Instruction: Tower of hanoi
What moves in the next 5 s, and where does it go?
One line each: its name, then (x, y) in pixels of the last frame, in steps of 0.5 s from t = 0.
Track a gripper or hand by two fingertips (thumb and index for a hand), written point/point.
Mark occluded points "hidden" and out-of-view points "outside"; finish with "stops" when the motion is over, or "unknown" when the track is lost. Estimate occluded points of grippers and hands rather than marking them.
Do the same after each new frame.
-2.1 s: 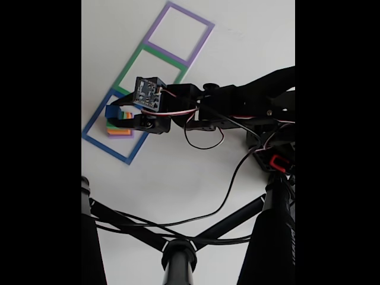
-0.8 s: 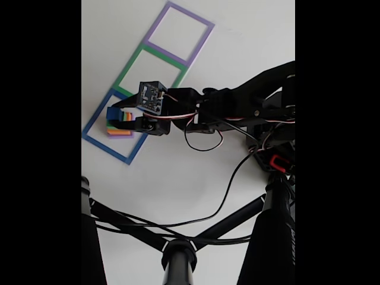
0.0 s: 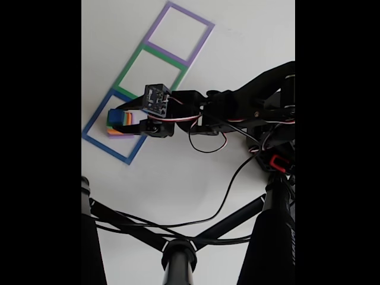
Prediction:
black robot gripper: (115, 109)/(113, 127) (112, 107)/(108, 134) (108, 95)/(104, 121) (113, 85)/(110, 100) (139, 84)/(138, 92) (160, 88)/(159, 93) (181, 92)/(179, 94) (196, 98)/(194, 98) (201, 105)/(199, 106) (202, 107)/(200, 108) (202, 109)/(201, 109)

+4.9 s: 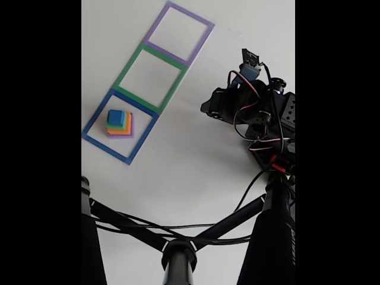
small blue cube: (116, 118) (116, 118) (116, 118) (116, 118) (116, 118) (116, 118) (117, 118) (168, 40) (184, 13) stops
green block: (118, 121) (118, 121) (118, 121) (118, 121) (118, 121) (118, 121) (118, 120) (167, 47) (182, 22) stops
orange block: (119, 123) (119, 123) (119, 123) (119, 123) (119, 123) (119, 123) (120, 123) (168, 52) (183, 28) stops
large purple block: (121, 126) (121, 126) (121, 126) (121, 126) (121, 126) (121, 126) (122, 125) (169, 57) (183, 34) stops
human hand: outside outside outside outside outside (144, 109)/(99, 118) (138, 118)/(106, 128) (179, 39)/(159, 65) (186, 13)/(176, 43) (183, 11)/(175, 41) (183, 10)/(166, 45)

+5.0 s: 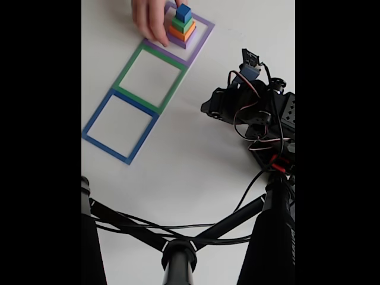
black robot gripper: (202, 109)/(201, 109) (202, 109)/(201, 109) (202, 109)/(201, 109) (202, 109)/(201, 109) (202, 109)/(201, 109) (199, 106)/(198, 106) (192, 85)/(190, 85) (200, 43)/(196, 44) (226, 17)/(216, 24) (250, 14)/(227, 26) (242, 6)/(214, 20)

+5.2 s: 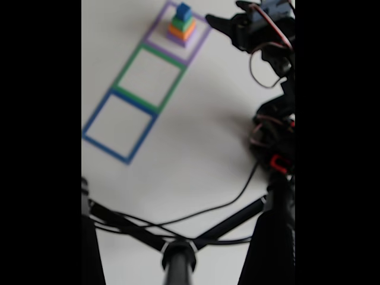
black robot gripper: (236, 3)/(206, 17) (222, 2)/(192, 18) (212, 6)/(183, 22) (203, 5)/(175, 22) (195, 2)/(168, 20) (190, 2)/(165, 19) (189, 3)/(169, 16) (190, 5)/(175, 14) (190, 4)/(178, 12) (190, 1)/(178, 5) (191, 0)/(181, 3)

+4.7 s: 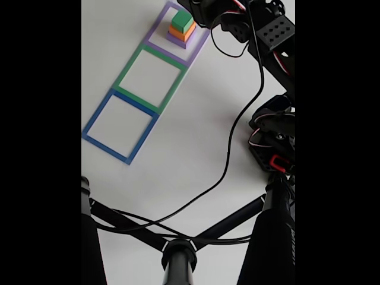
small blue cube: hidden (197, 0) (188, 13) (173, 40) (161, 63) (161, 70) (158, 74) (154, 74) stops
black robot gripper: (190, 0)/(178, 0) (192, 0)/(183, 5) (187, 10)/(178, 21) (174, 33)/(164, 47) (164, 55)/(154, 68) (163, 63)/(155, 75) (160, 67)/(152, 78) (155, 67)/(147, 79) (154, 64)/(143, 81) (159, 53)/(143, 74) (179, 36)/(173, 43)

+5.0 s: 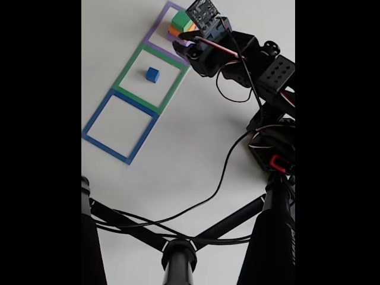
black robot gripper: (179, 36)/(173, 43) (237, 17)/(230, 24) (249, 14)/(231, 23) (228, 12)/(196, 29) (212, 12)/(179, 33) (205, 13)/(174, 36) (200, 14)/(169, 37) (195, 14)/(165, 37) (190, 14)/(164, 34) (189, 15)/(170, 28) (189, 15)/(173, 25)

